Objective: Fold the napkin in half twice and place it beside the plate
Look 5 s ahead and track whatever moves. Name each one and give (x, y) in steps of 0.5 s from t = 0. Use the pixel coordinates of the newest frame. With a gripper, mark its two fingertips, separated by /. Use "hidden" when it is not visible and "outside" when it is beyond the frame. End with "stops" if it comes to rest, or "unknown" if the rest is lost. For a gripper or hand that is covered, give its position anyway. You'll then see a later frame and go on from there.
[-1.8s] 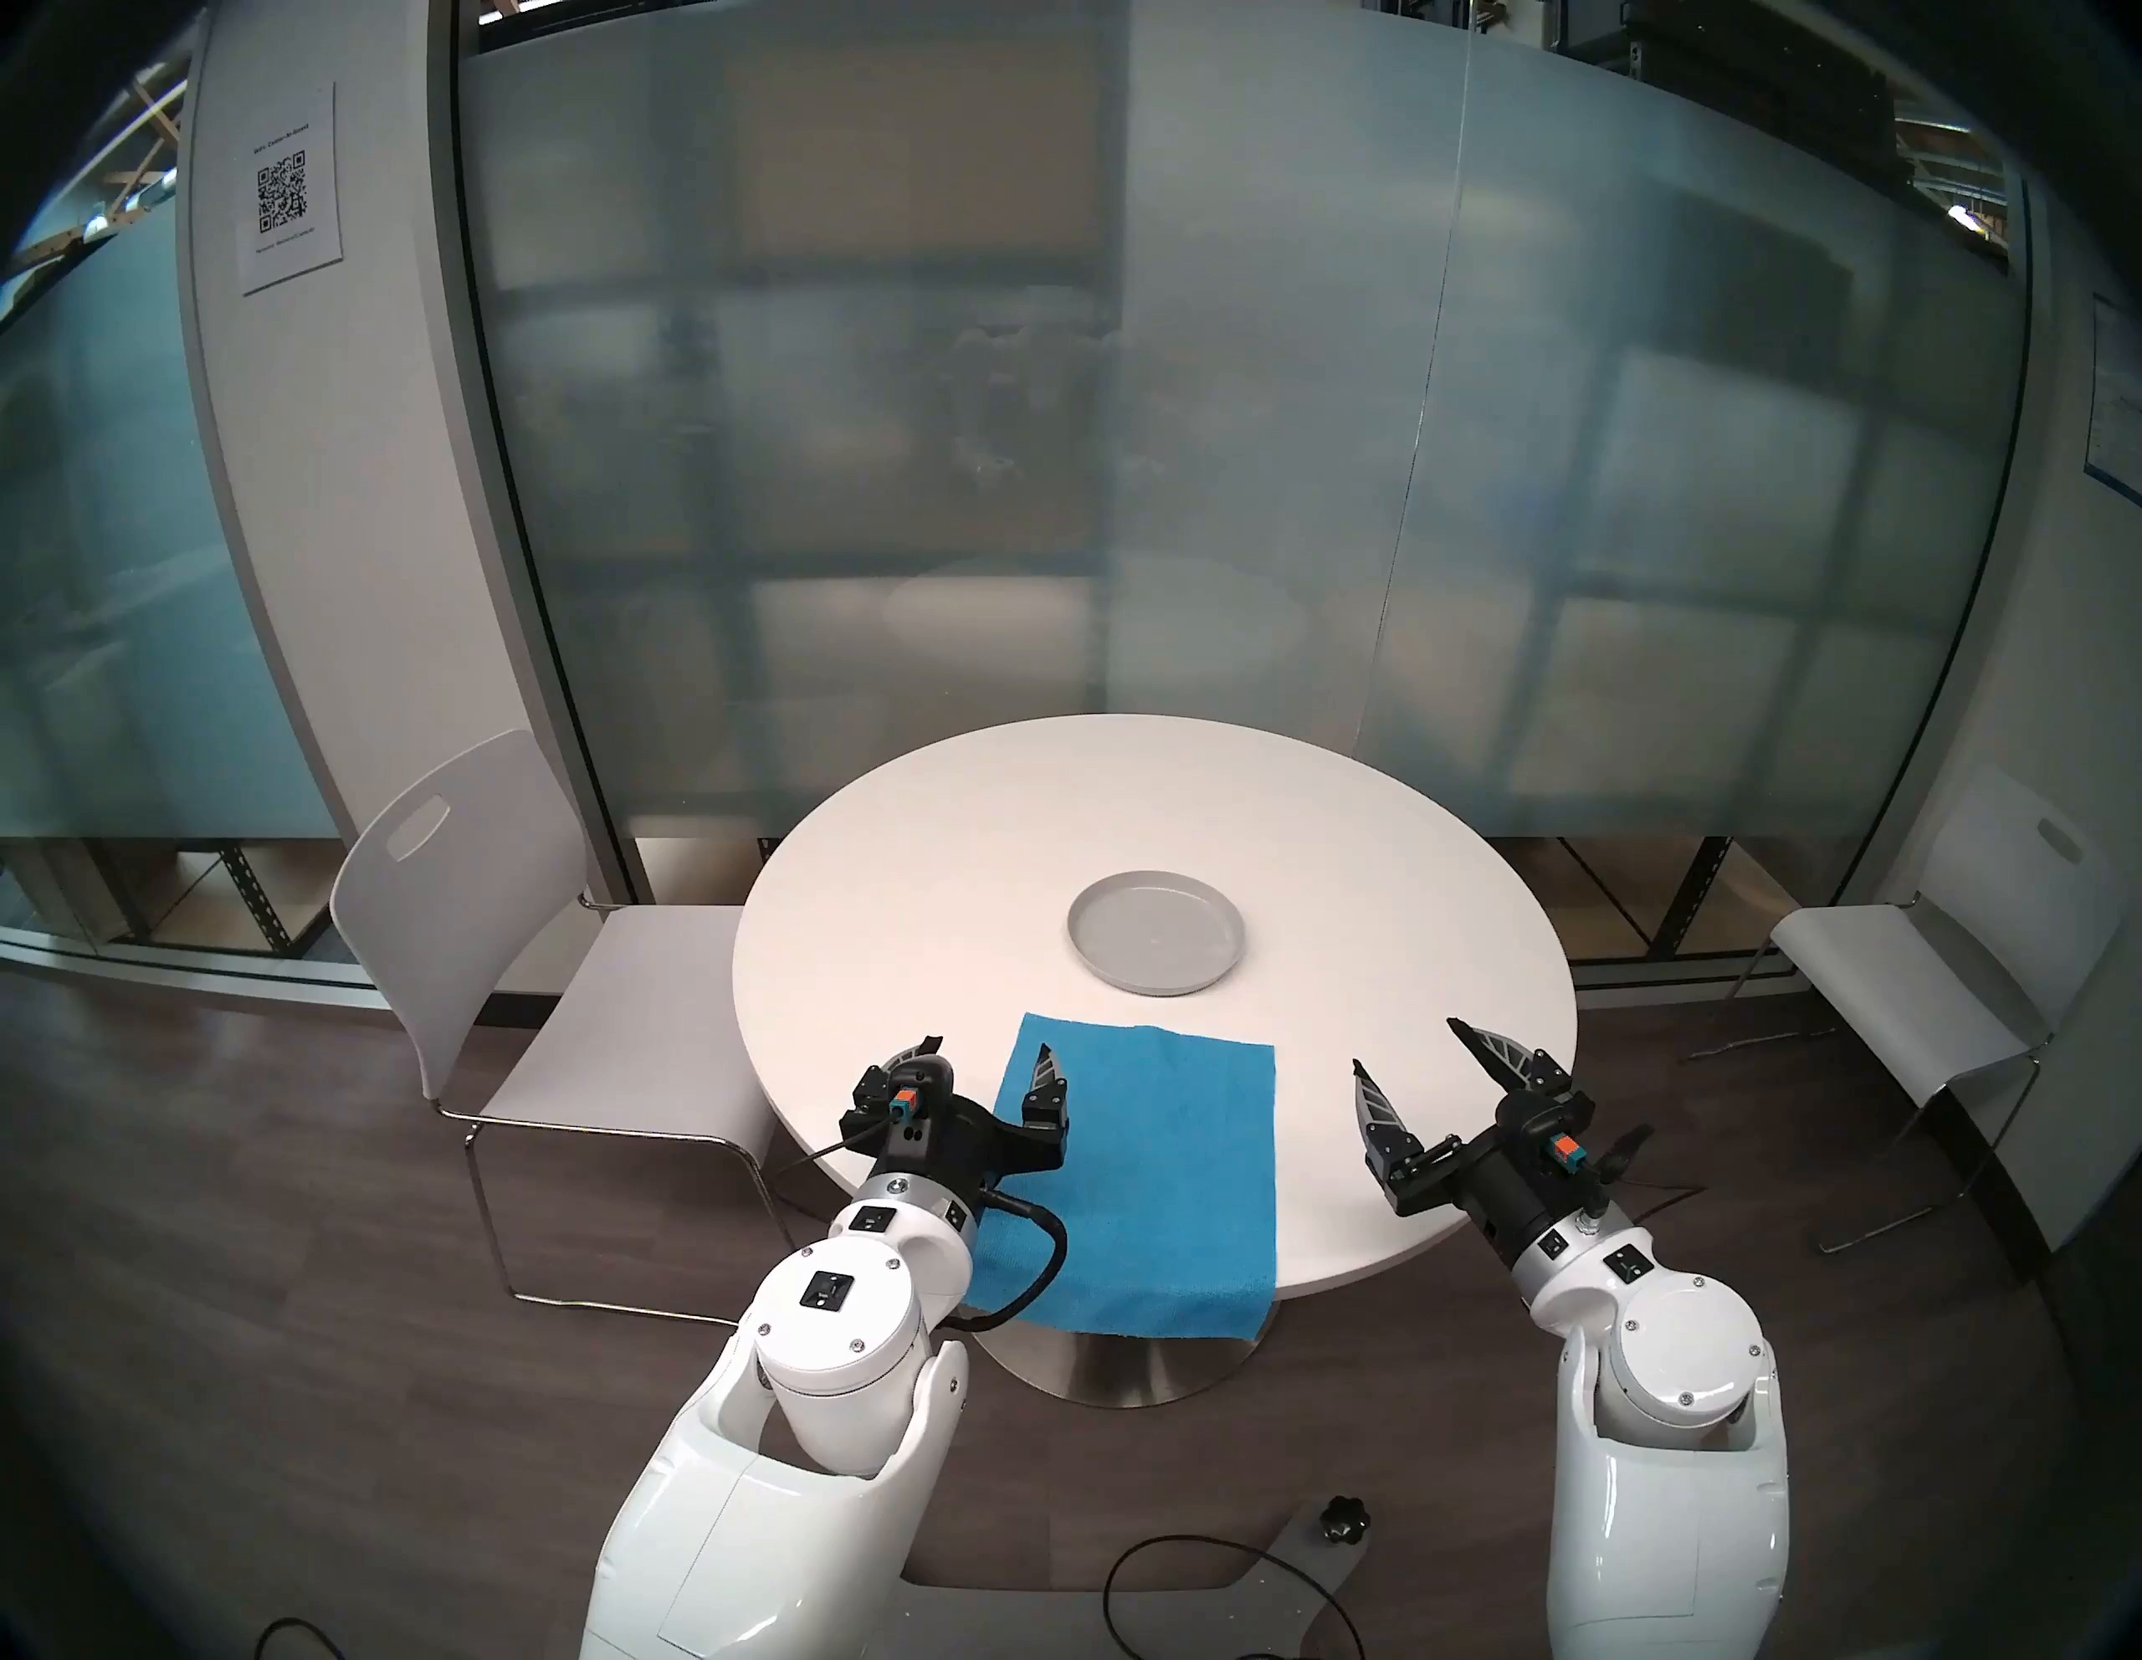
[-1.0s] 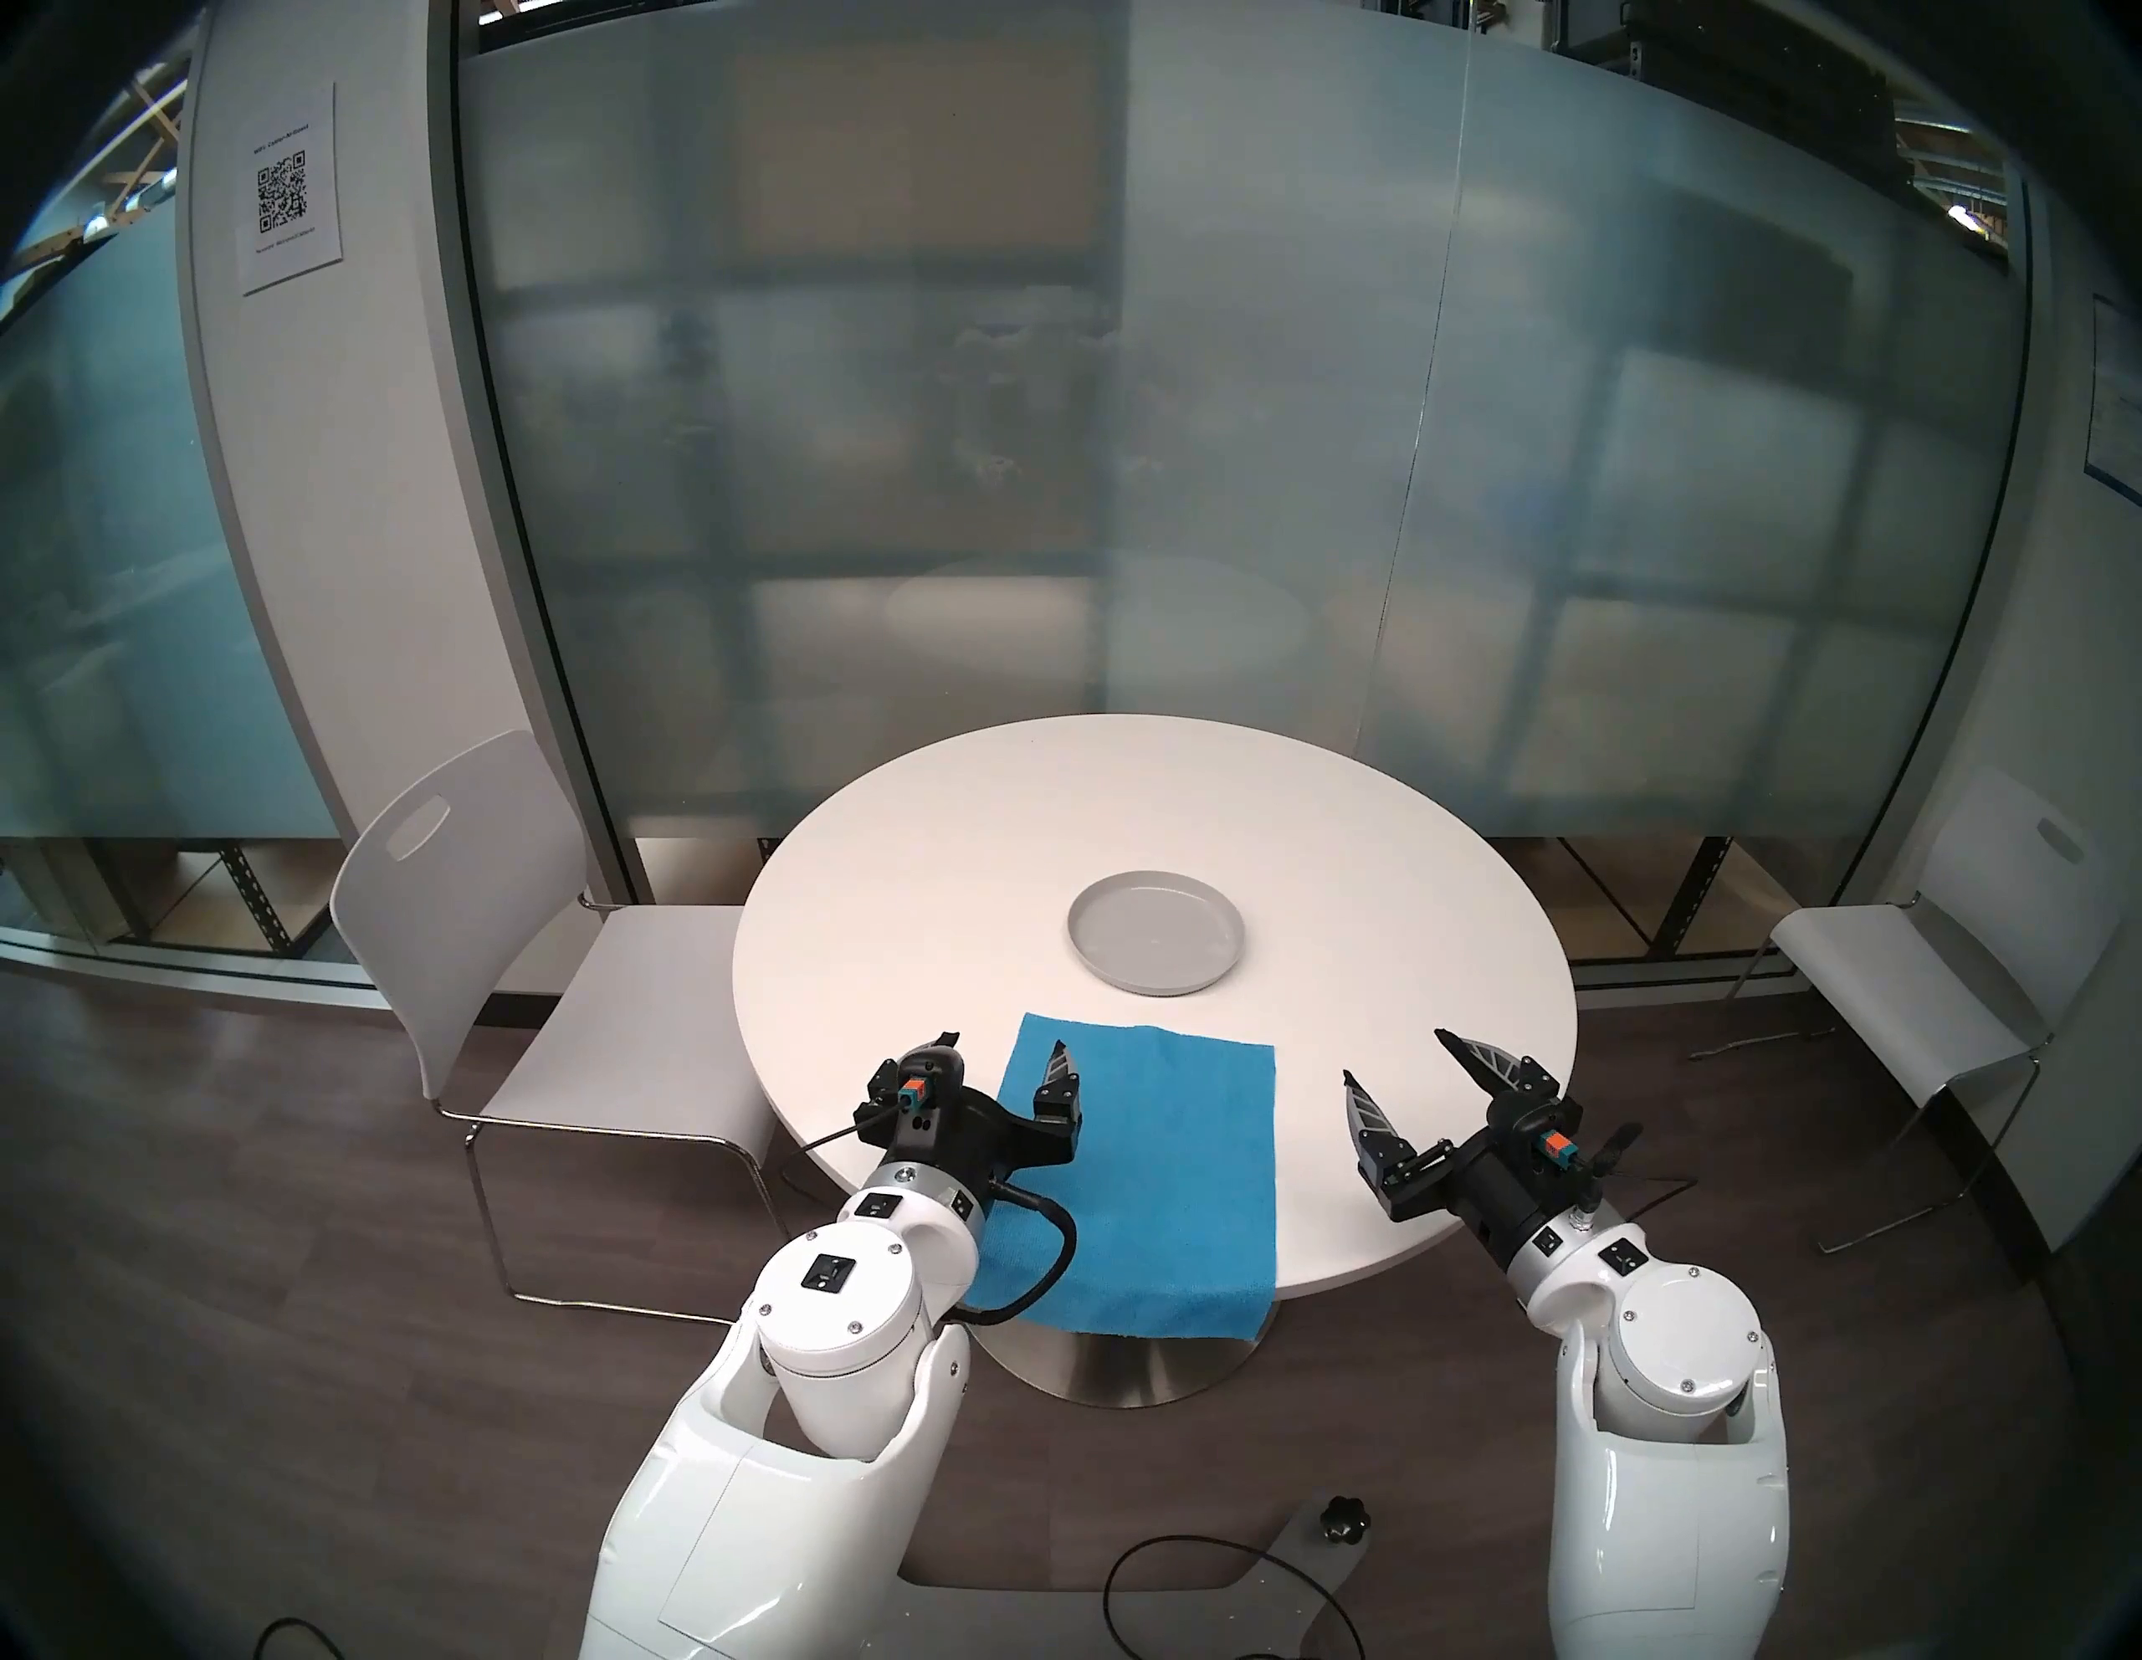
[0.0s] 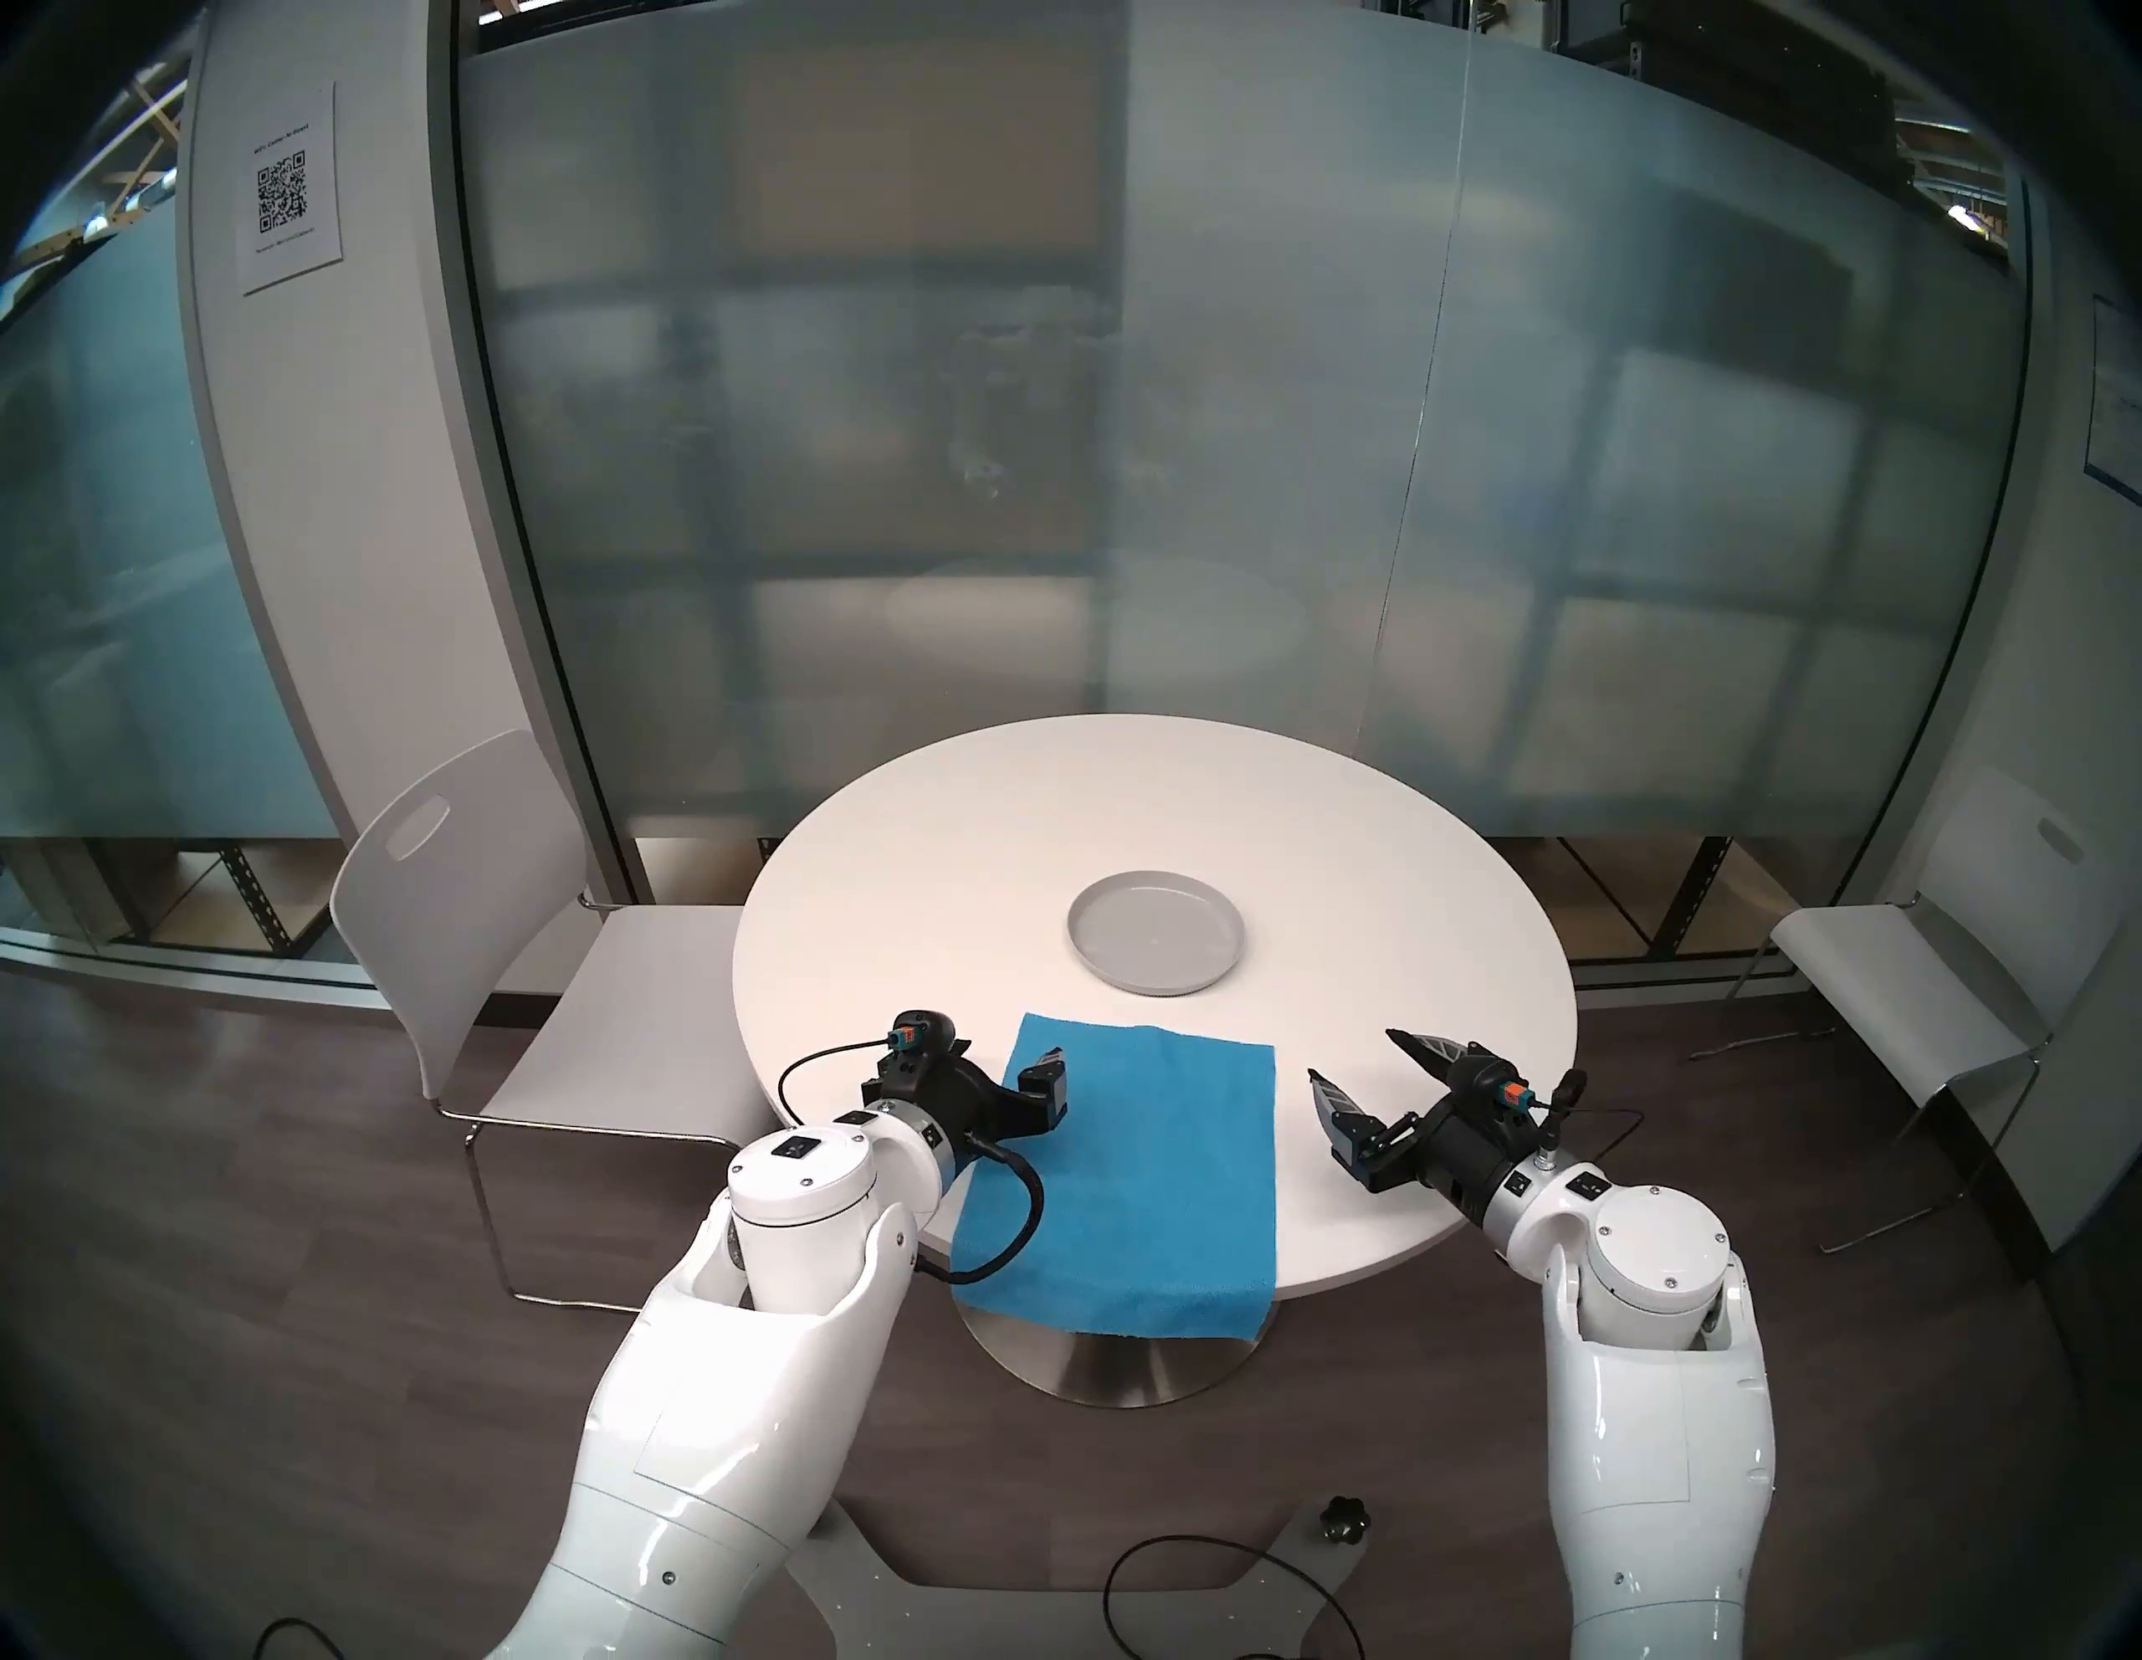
robot's left gripper: (971, 1042)/(1057, 1048) (981, 1030)/(1064, 1035) (1007, 1010)/(1089, 1036) (993, 1001)/(1072, 1027) (998, 997)/(1074, 1022) (999, 999)/(1073, 1024) (989, 993)/(1062, 1016) (988, 997)/(1060, 1021) (991, 995)/(1058, 1020) (1005, 1001)/(1047, 1017) (1011, 1003)/(1048, 1017)
robot's right gripper: (1388, 1038)/(1312, 1075) (1378, 1041)/(1307, 1081) (1382, 1021)/(1311, 1063) (1366, 1019)/(1297, 1062) (1352, 1030)/(1285, 1073) (1349, 1029)/(1285, 1068) (1328, 1022)/(1267, 1059) (1311, 1015)/(1254, 1052) (1294, 1022)/(1248, 1055) (1282, 1033)/(1241, 1065) (1271, 1034)/(1231, 1065)

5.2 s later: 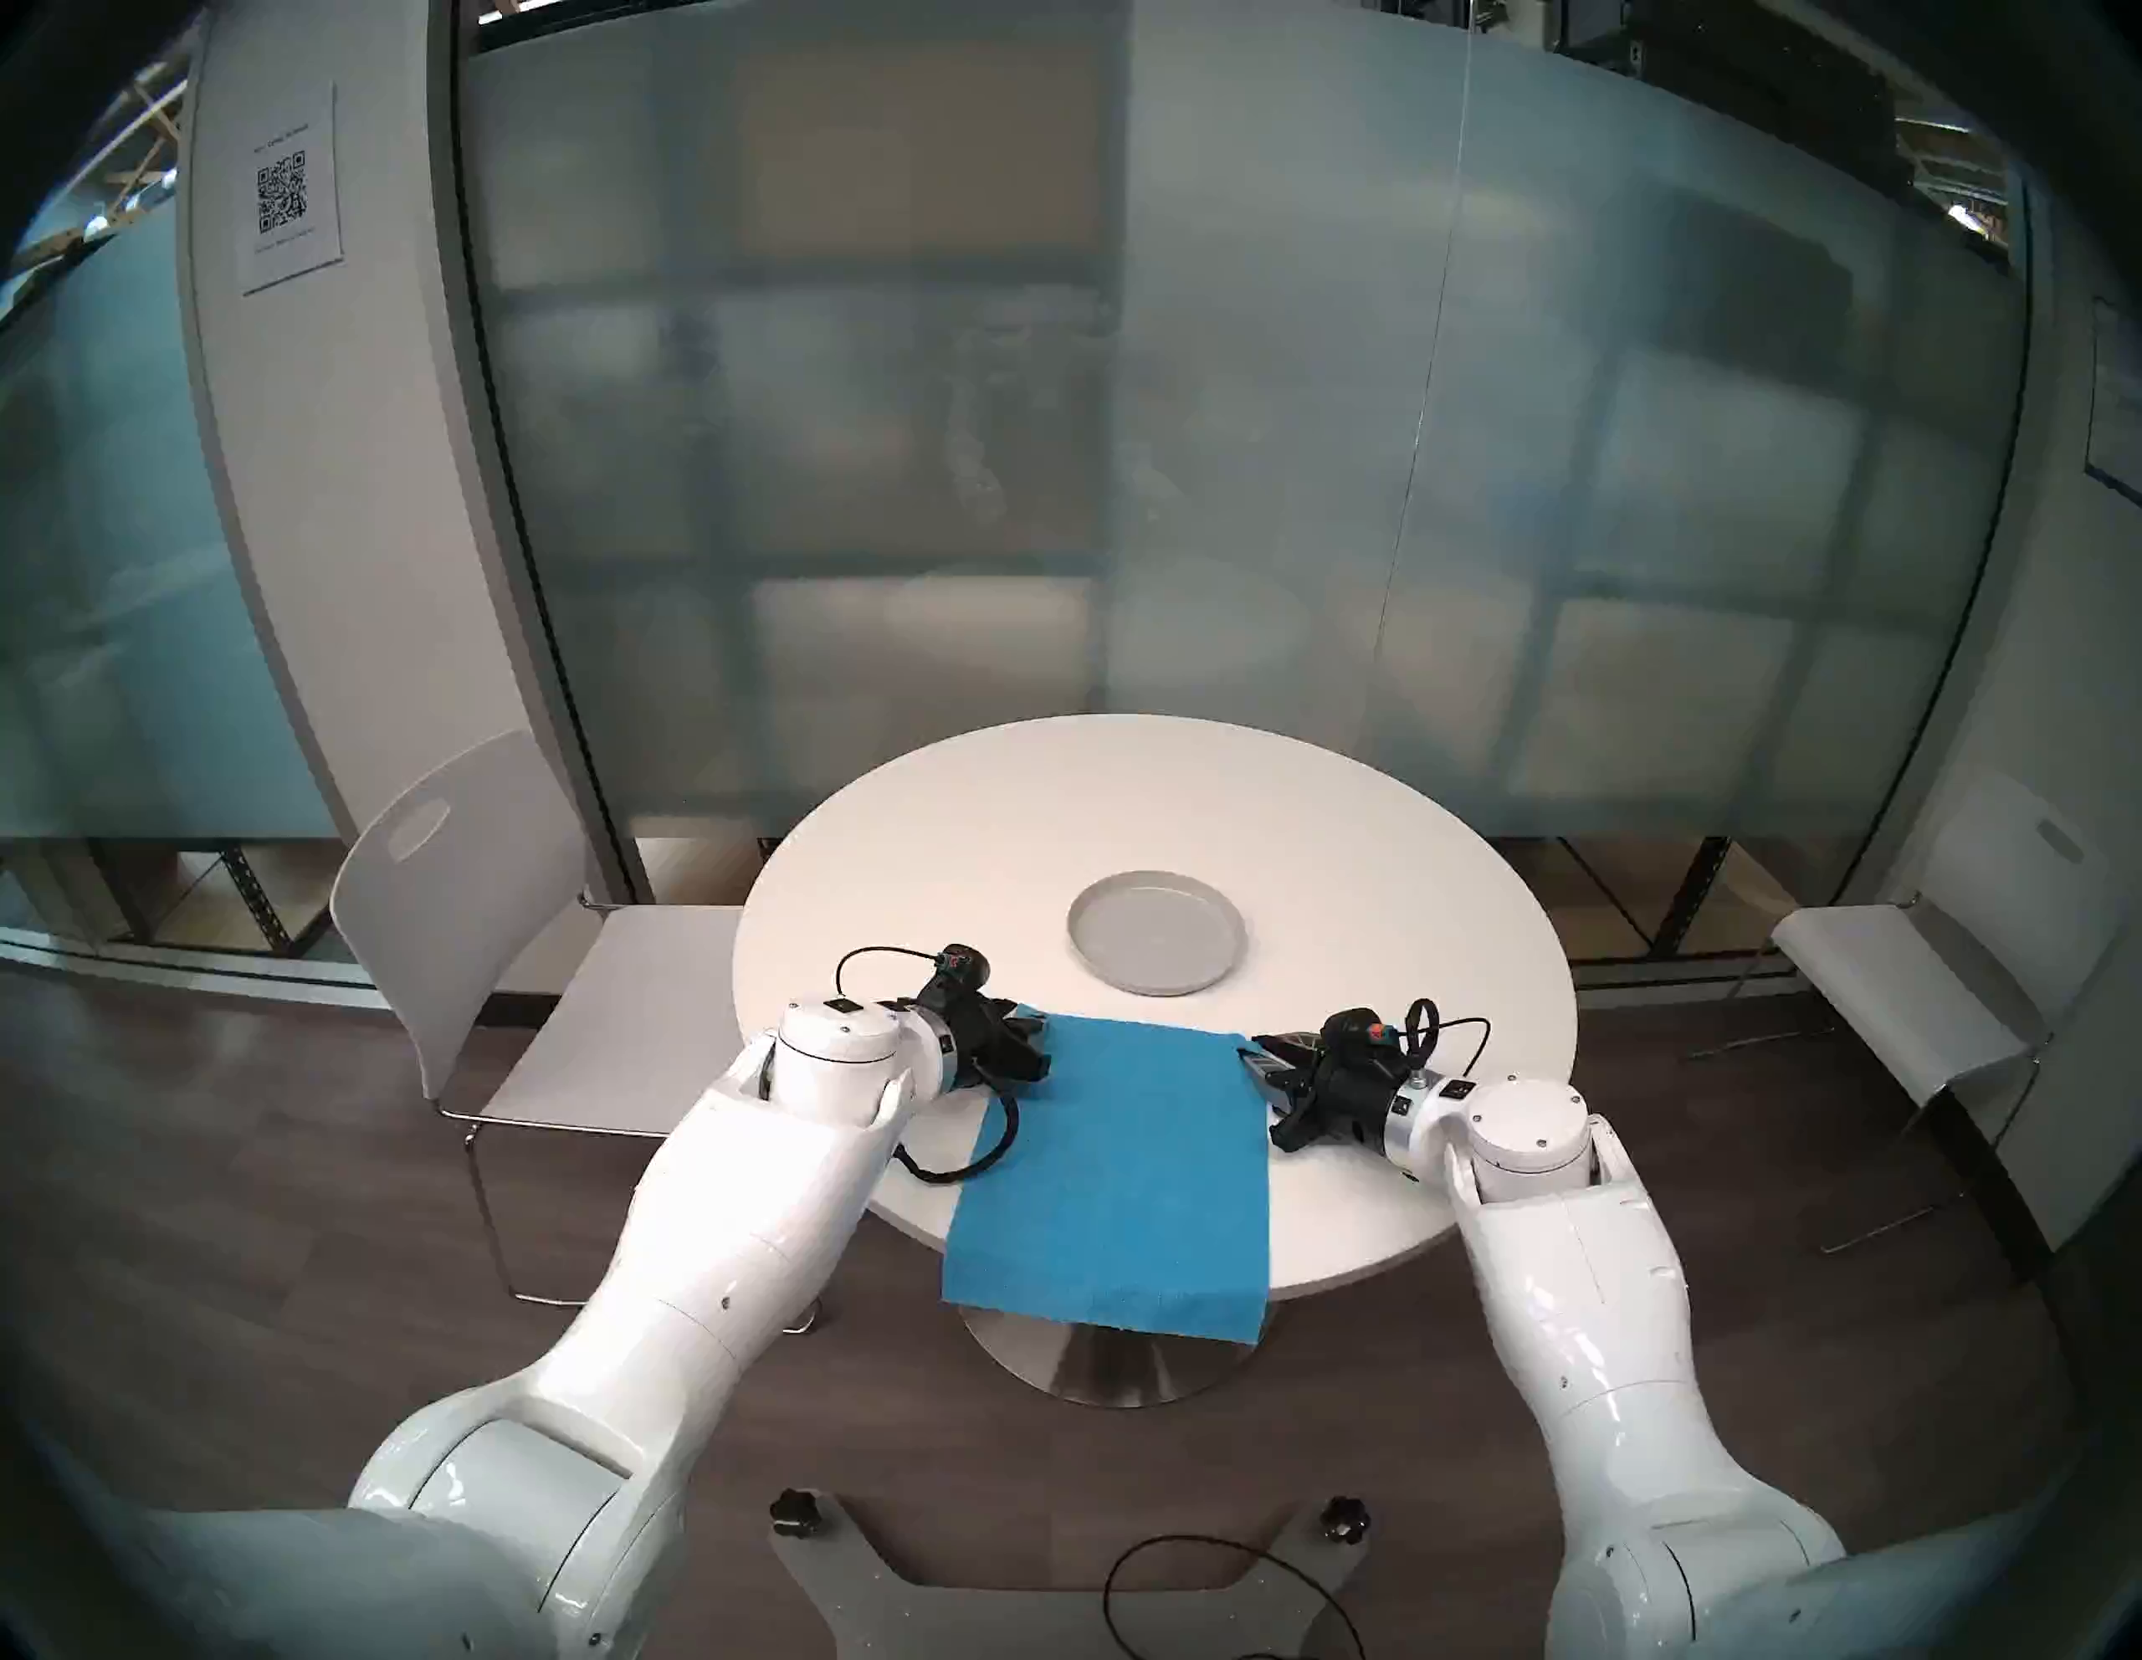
blue napkin: (1121, 1175) (1127, 1173) (1134, 1163) (1133, 1140) (1139, 1121) (1139, 1096) (1134, 1069) stops
robot's left gripper: (1012, 1004)/(1049, 1018) (1033, 1014)/(1046, 1019) (1036, 1004)/(1039, 1005) (1040, 969)/(1043, 970) (1045, 956)/(1048, 956) (1039, 942)/(1042, 942) (1039, 905)/(1042, 906) (1042, 894)/(1045, 894) (1042, 891)/(1045, 892) (1032, 917)/(1035, 917) (1030, 928)/(1032, 928)
robot's right gripper: (1263, 1036)/(1233, 1061) (1253, 1038)/(1236, 1052) (1255, 1024)/(1251, 1027) (1257, 1005)/(1255, 1007) (1258, 984)/(1255, 986) (1251, 964)/(1249, 965) (1249, 939)/(1247, 941) (1253, 928)/(1251, 929) (1254, 922)/(1252, 924) (1248, 946)/(1246, 947) (1250, 955)/(1248, 957)

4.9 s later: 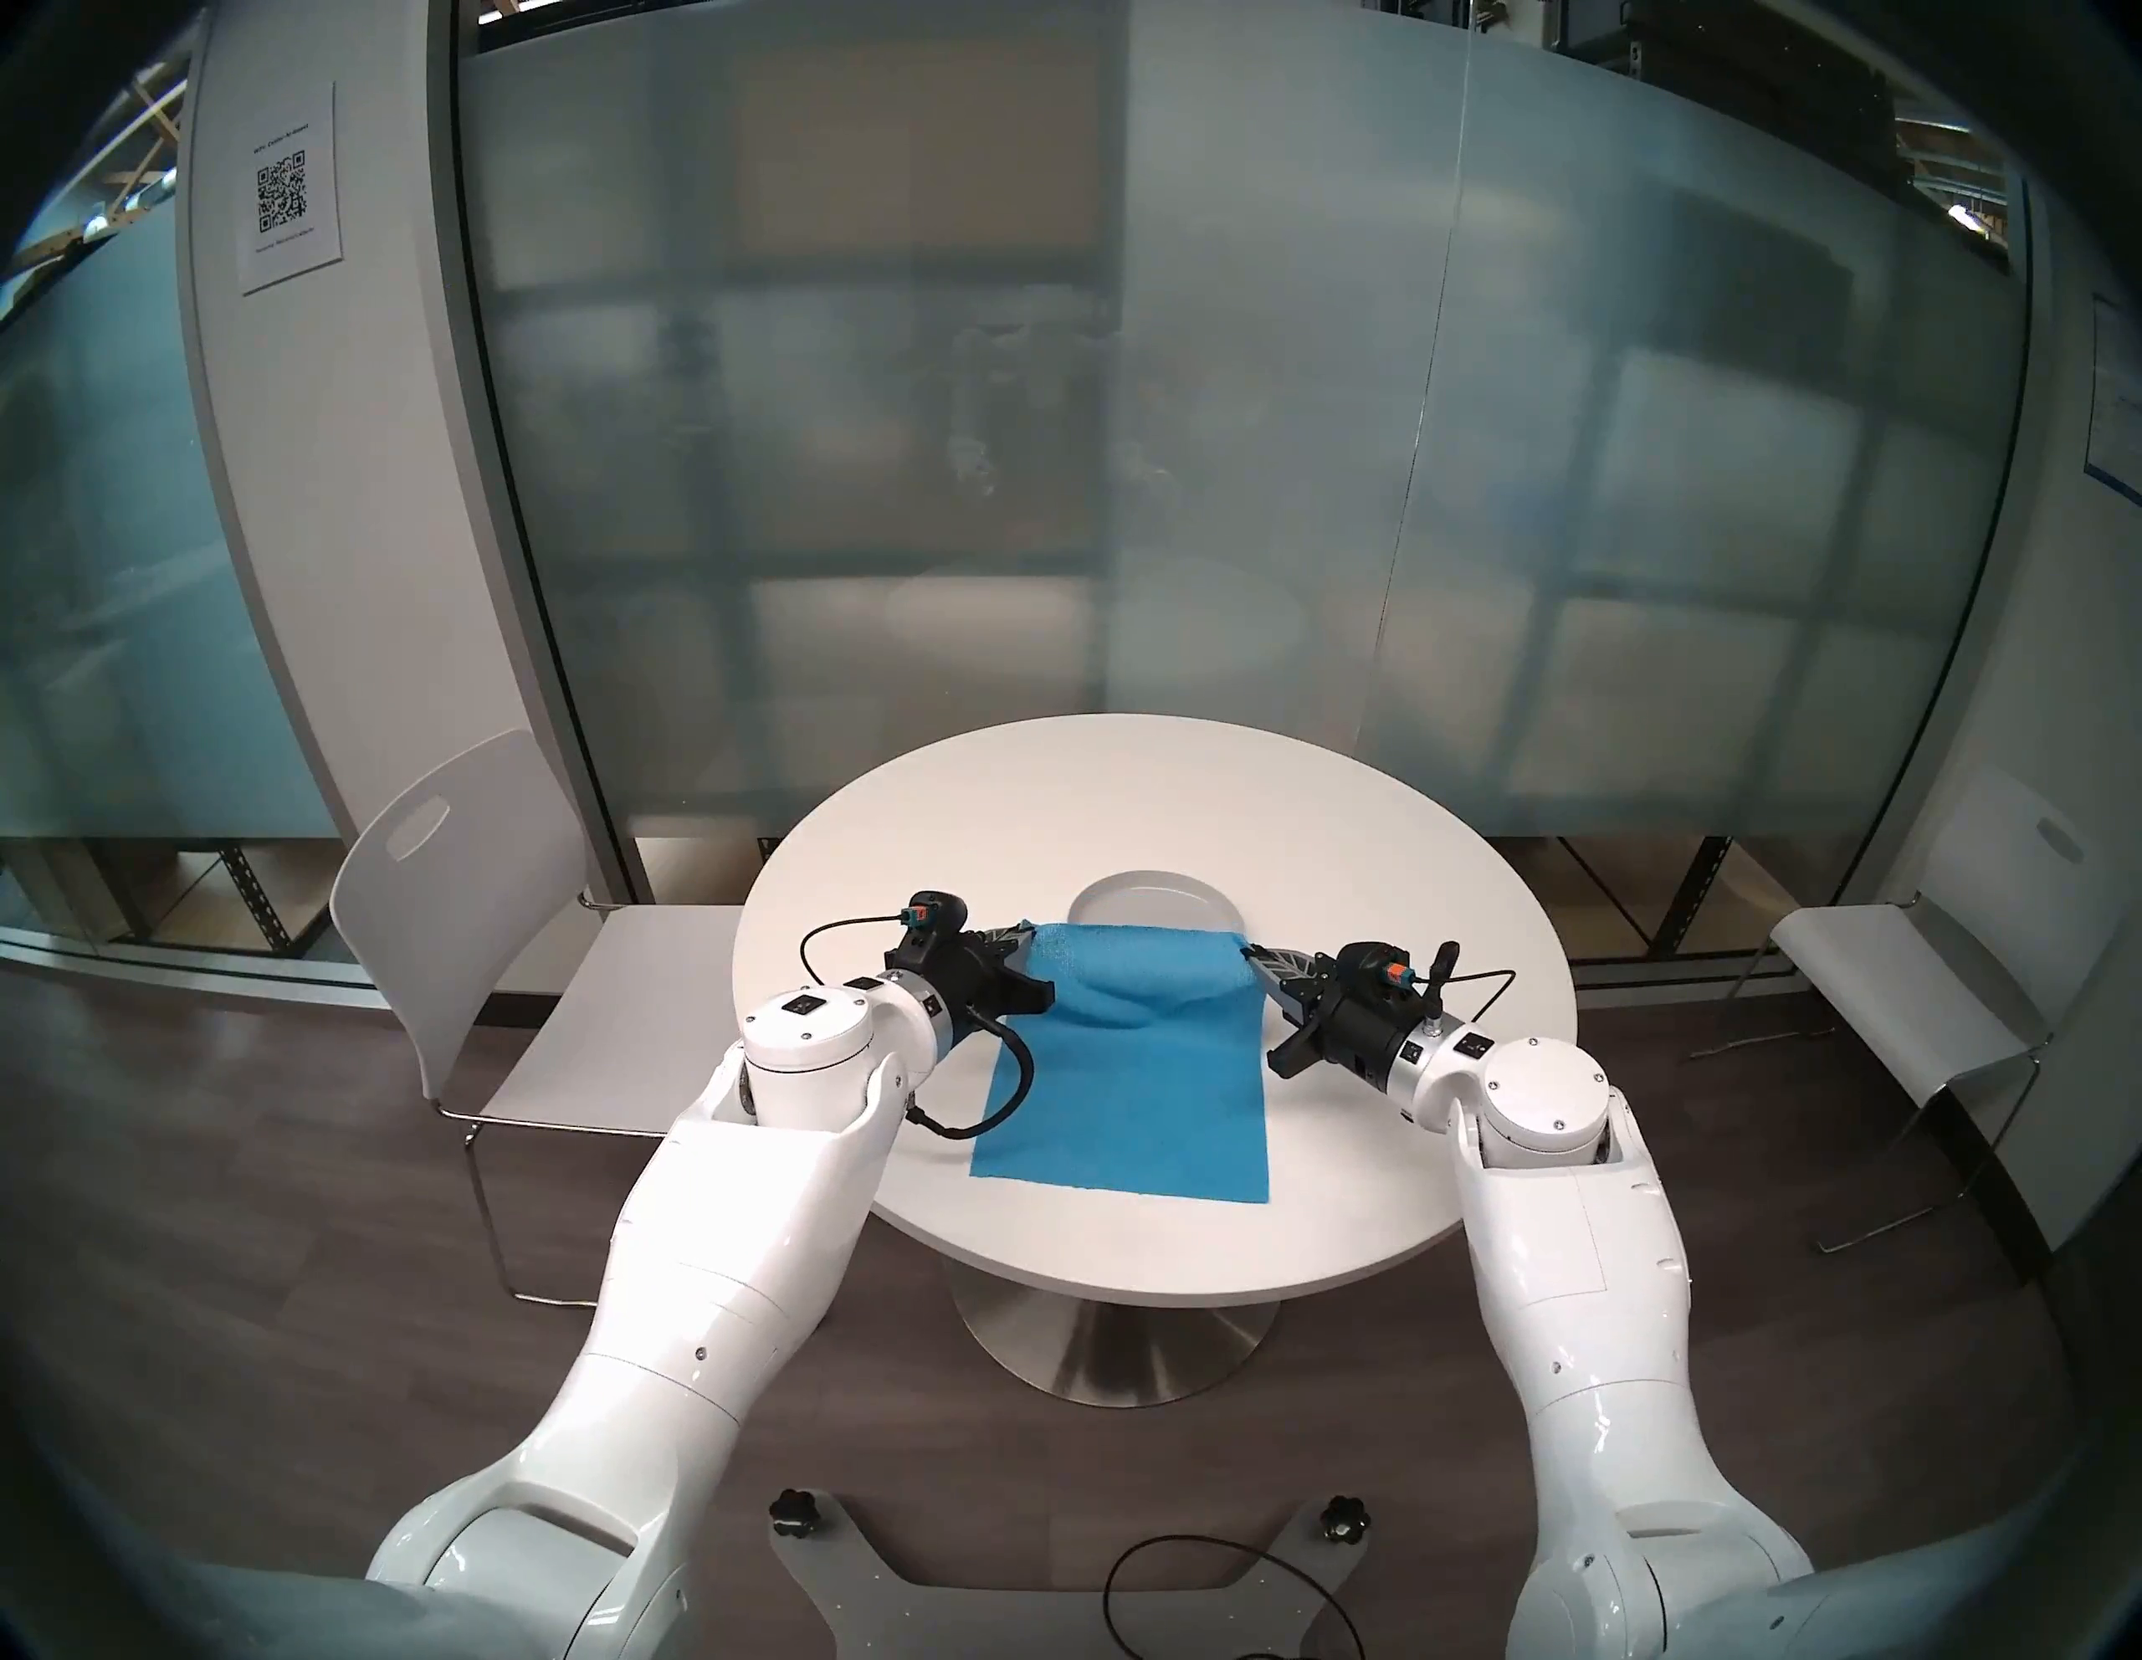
blue napkin: (1128, 1064) (1128, 1074) (1128, 1088) (1128, 1093) (1128, 1101) (1128, 1111) stops
robot's left gripper: (1029, 927)/(1032, 927) (1038, 948)/(1041, 949) (1044, 976)/(1047, 976) (1026, 988)/(1029, 989) (1037, 999)/(1039, 1000) (1025, 1032)/(1027, 1033) (1016, 1041)/(1019, 1041) (1022, 1049)/(1025, 1049) (1019, 1069)/(1023, 1070) (1019, 1043)/(1022, 1044) (1025, 1060)/(1029, 1061)
robot's right gripper: (1250, 953)/(1248, 955) (1255, 973)/(1252, 974) (1256, 988)/(1254, 990) (1259, 1014)/(1257, 1016) (1256, 1035)/(1253, 1037) (1249, 1043)/(1247, 1045) (1251, 1069)/(1249, 1071) (1254, 1080)/(1252, 1082) stops

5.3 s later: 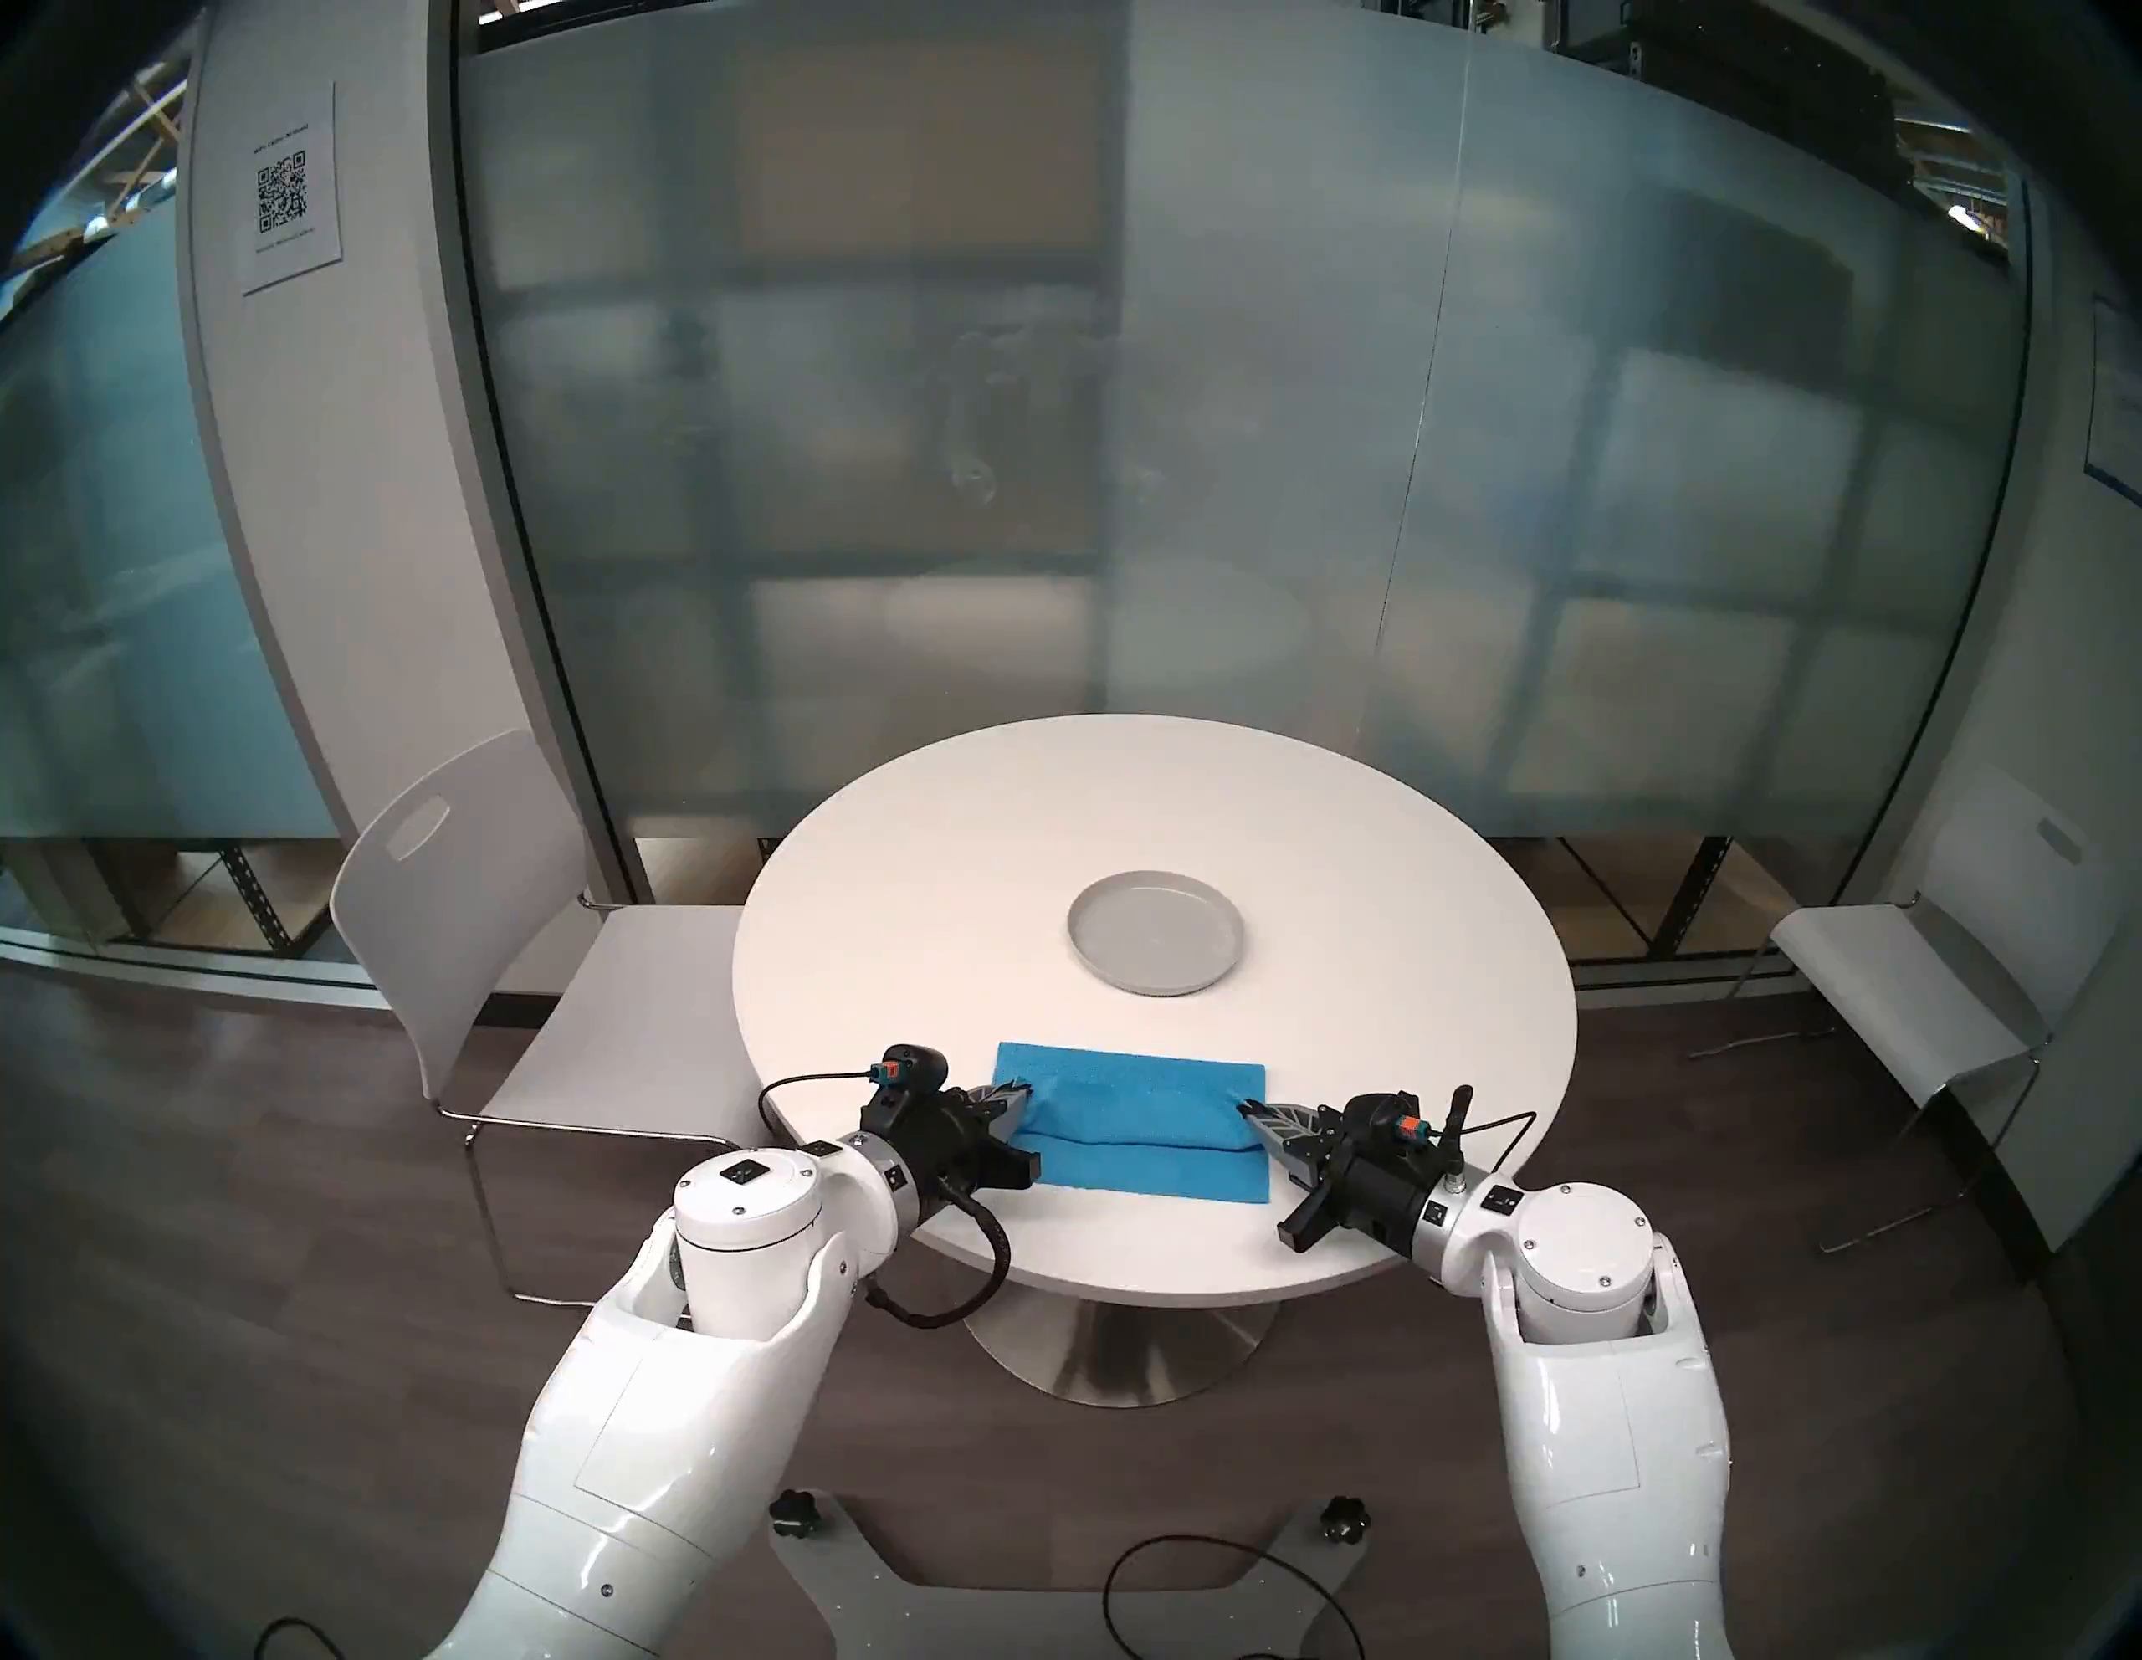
robot's left gripper: (1024, 1084)/(1028, 1085) (1015, 1093)/(1019, 1094) (1010, 1098)/(1014, 1099) (1018, 1107)/(1020, 1107) (1021, 1120)/(1024, 1120) (995, 1110)/(998, 1111) (1010, 1094)/(1012, 1095) (1009, 1121)/(1012, 1122) stops
robot's right gripper: (1247, 1109)/(1245, 1111) (1250, 1108)/(1248, 1110) (1252, 1126)/(1250, 1128) (1253, 1127)/(1250, 1129) (1254, 1135)/(1251, 1137) (1254, 1138)/(1252, 1140) (1264, 1142)/(1261, 1144) (1259, 1151)/(1256, 1153) (1255, 1173)/(1253, 1176) stops

